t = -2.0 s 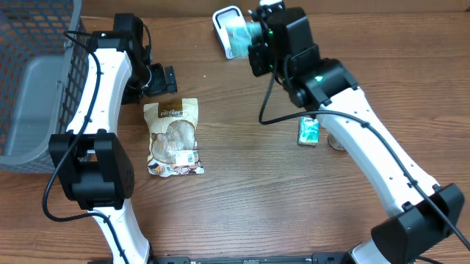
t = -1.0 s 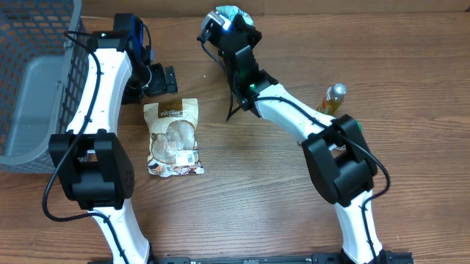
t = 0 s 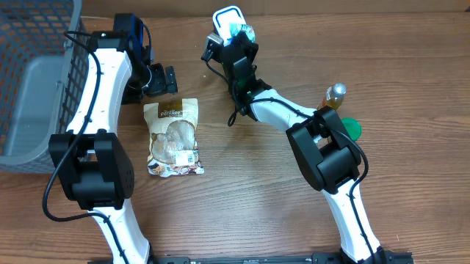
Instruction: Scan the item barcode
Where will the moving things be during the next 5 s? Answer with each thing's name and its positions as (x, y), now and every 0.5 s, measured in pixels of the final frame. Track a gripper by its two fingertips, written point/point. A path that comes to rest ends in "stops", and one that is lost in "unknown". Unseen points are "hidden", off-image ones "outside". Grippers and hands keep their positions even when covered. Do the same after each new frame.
teal wipes packet: (242, 33) (241, 26) (245, 32) (246, 95) (249, 137) (252, 147) (252, 147) (252, 147) (252, 147) (253, 146) (259, 142)
robot's right gripper: (243, 37)/(243, 37) (241, 28)/(241, 28) (256, 38)/(256, 38) (252, 109)/(252, 109) (254, 136)/(254, 136) (251, 138)/(269, 126) (242, 123)/(250, 123) (239, 142)/(239, 142) (246, 146)/(256, 154) (251, 148)/(257, 153) (262, 144)/(265, 146)

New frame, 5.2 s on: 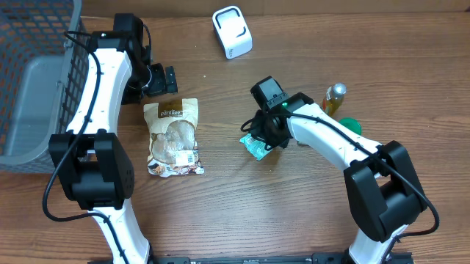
teal wipes packet: (263, 140) (265, 138) (266, 136) (265, 133) (273, 134) (274, 133) (275, 132) (287, 132) (296, 133) stops
robot's right gripper: (258, 137)/(262, 139) (233, 144)/(238, 146) (227, 141)/(227, 141) (239, 140)/(239, 140) (256, 146)/(256, 146) (241, 133)/(245, 134) (257, 133)/(262, 133) (275, 134)/(279, 135) (274, 133)/(284, 135) (270, 134)/(285, 136) (253, 132)/(270, 136)

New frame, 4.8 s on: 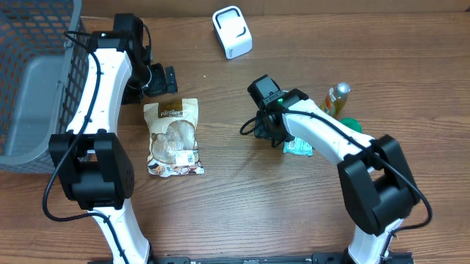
beige snack pouch with clear window: (173, 137) (173, 137) (173, 137) (173, 137) (173, 137) (173, 137) (173, 137) (173, 137) (183, 134) (200, 128) (216, 123)
robot's left gripper: (142, 101)/(175, 91) (142, 101)/(175, 91) (142, 101)/(175, 91) (142, 101)/(175, 91) (142, 101)/(175, 91) (142, 99)/(175, 90) (159, 102)/(161, 101) (153, 114)/(166, 110) (151, 134)/(152, 134) (161, 148)/(161, 148) (198, 142)/(198, 142)
robot's right gripper: (262, 132)/(277, 134) (241, 131)/(272, 138) (239, 130)/(271, 137) stops

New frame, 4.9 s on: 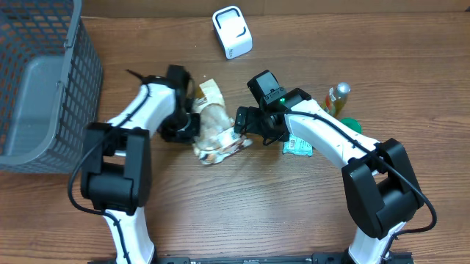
beige snack pouch with clear window: (214, 123) (221, 122) (221, 122) (219, 126) (216, 130) stops
robot's left gripper: (193, 142)/(193, 142) (192, 138)/(192, 138) (193, 126)/(194, 126) (191, 127)/(192, 127) (193, 120)/(194, 120) (192, 121)/(194, 121) (191, 122)/(194, 122) (190, 122)/(195, 122) (190, 126)/(190, 126) (193, 119)/(193, 119) (194, 137)/(194, 137)
robot's right gripper: (238, 128)/(270, 135) (232, 113)/(258, 118) (241, 115)/(244, 116) (243, 140)/(245, 140) (233, 156)/(235, 156) (227, 158)/(235, 159) (224, 159)/(235, 161) (216, 157)/(230, 160) (212, 152)/(225, 155) (228, 111)/(241, 116) (227, 99)/(246, 102)

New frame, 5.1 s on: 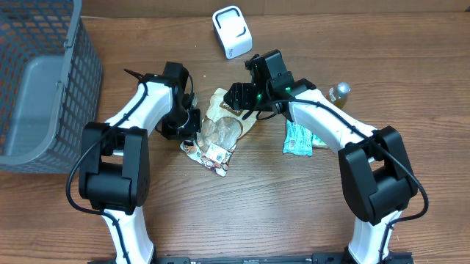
beige snack pouch with clear window: (219, 132) (221, 133) (220, 134) (214, 140) (206, 140) (209, 139) (211, 139) (222, 141) (227, 142) stops
robot's left gripper: (195, 138)/(195, 138) (195, 132)/(195, 132) (195, 130)/(195, 130) (195, 127)/(195, 127) (194, 126)/(195, 126) (194, 126)/(194, 126) (182, 97)/(182, 97) (152, 97)/(156, 96) (181, 127)/(181, 127) (197, 139)/(197, 139) (199, 140)/(199, 140)
robot's right gripper: (227, 99)/(247, 101) (227, 111)/(247, 112) (224, 117)/(246, 120) (212, 126)/(230, 130) (206, 129)/(217, 131) (208, 132)/(213, 133) (214, 130)/(219, 131) (232, 129)/(239, 131) (232, 132)/(242, 134) (232, 133)/(243, 135) (225, 135)/(237, 137)

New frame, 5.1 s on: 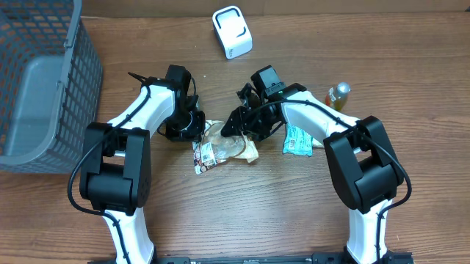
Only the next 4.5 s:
robot's left gripper: (199, 140)/(199, 140) (199, 139)/(199, 139) (168, 104)/(169, 104) (134, 105)/(167, 96) stops
robot's right gripper: (224, 134)/(235, 137) (223, 136)/(227, 137) (226, 135)/(230, 135) (226, 139)/(228, 138) (226, 140)/(229, 139) (226, 141)/(229, 140) (229, 143)/(232, 142) stops

